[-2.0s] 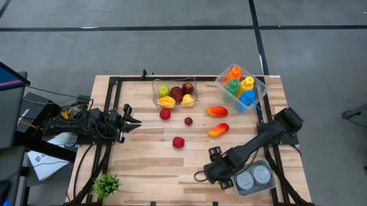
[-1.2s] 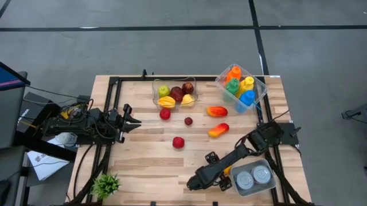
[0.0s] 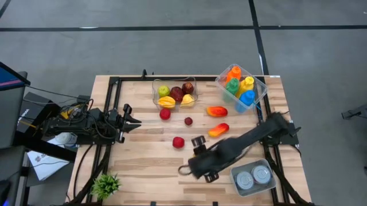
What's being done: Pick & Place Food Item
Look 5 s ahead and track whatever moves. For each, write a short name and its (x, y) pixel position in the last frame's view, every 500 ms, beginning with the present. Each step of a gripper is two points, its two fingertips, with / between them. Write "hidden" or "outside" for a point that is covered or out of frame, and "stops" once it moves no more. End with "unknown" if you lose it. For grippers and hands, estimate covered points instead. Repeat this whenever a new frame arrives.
yellow-orange mango: hidden (199, 156) (190, 139) (184, 99) (180, 86) (176, 93) (173, 99) stops
robot's right gripper: (198, 163)/(196, 156) (198, 163)/(196, 153) (187, 144)/(186, 135) (177, 89)/(180, 82) (177, 90)/(179, 84) (174, 96)/(175, 90) (175, 98)/(175, 92) (174, 100)/(175, 94) (175, 102)/(175, 94) (175, 104)/(176, 95) (176, 105)/(176, 95)

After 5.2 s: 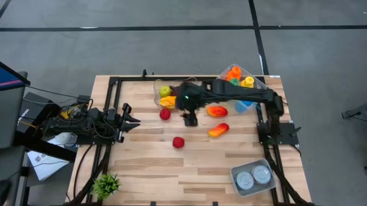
bright red round fruit: (178, 142) (178, 142) (178, 142) hidden hidden (178, 142) (178, 143) (172, 147) (164, 150) (160, 142) (157, 126)
robot's right gripper: (180, 115)/(180, 104) (198, 151)/(196, 139) (180, 156)/(178, 145) (173, 151)/(172, 139) (176, 149)/(174, 135) (176, 148)/(175, 135) (177, 145)/(176, 137) (171, 150)/(170, 142) (162, 161)/(159, 152) (165, 184)/(159, 175) (156, 126)/(155, 116)

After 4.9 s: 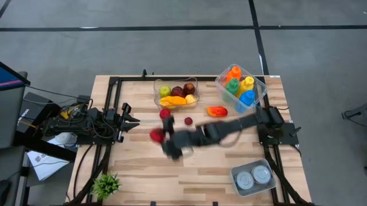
bright red round fruit: (158, 136) (156, 88) (160, 94) (161, 98) stops
robot's right gripper: (157, 140)/(155, 131) (153, 92)/(155, 84) (158, 96)/(159, 89) (159, 99)/(161, 90) (159, 101)/(160, 91) (162, 116)/(167, 106) (161, 117)/(167, 109) (160, 122)/(167, 114) (176, 121)/(183, 113) (165, 119)/(173, 112) (164, 120)/(175, 110)

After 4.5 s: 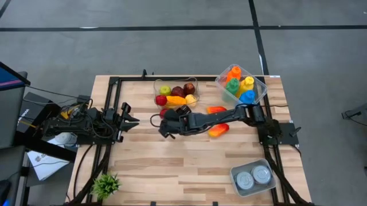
bright red round fruit: (165, 114) hidden hidden hidden hidden hidden (186, 137) (218, 164) (211, 133) (170, 85) (163, 80)
robot's right gripper: (165, 119)/(173, 112) (164, 120)/(175, 110) (160, 116)/(172, 108) (159, 118)/(170, 111) (157, 118)/(168, 111) (158, 121)/(166, 115) (174, 140)/(179, 129) (217, 171)/(219, 156) (208, 139)/(216, 127) (168, 88)/(174, 81) (157, 83)/(164, 77)

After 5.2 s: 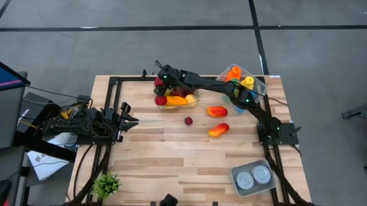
bright red round fruit: (160, 82) (161, 86) (160, 89) stops
robot's right gripper: (157, 85)/(164, 79) (159, 90)/(165, 83) (158, 92)/(165, 83) (178, 92)/(184, 81) (215, 102)/(223, 89) (216, 127)/(222, 116) (199, 132)/(203, 120) (195, 135)/(199, 123) (187, 123)/(193, 113) (182, 122)/(190, 114) (184, 123)/(189, 117)

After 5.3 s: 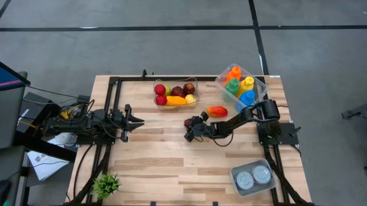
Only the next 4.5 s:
small dark red fruit: (188, 123) (188, 134) (188, 140) (189, 130) (190, 119) (191, 111) hidden hidden hidden (170, 94)
robot's right gripper: (185, 124)/(188, 120) (181, 129)/(184, 124) (186, 151)/(187, 143) (201, 181)/(198, 171) (198, 174)/(197, 163) (186, 102)/(191, 96) (177, 86)/(181, 82) (168, 87)/(172, 83) (167, 89)/(173, 82) (187, 95)/(192, 86)

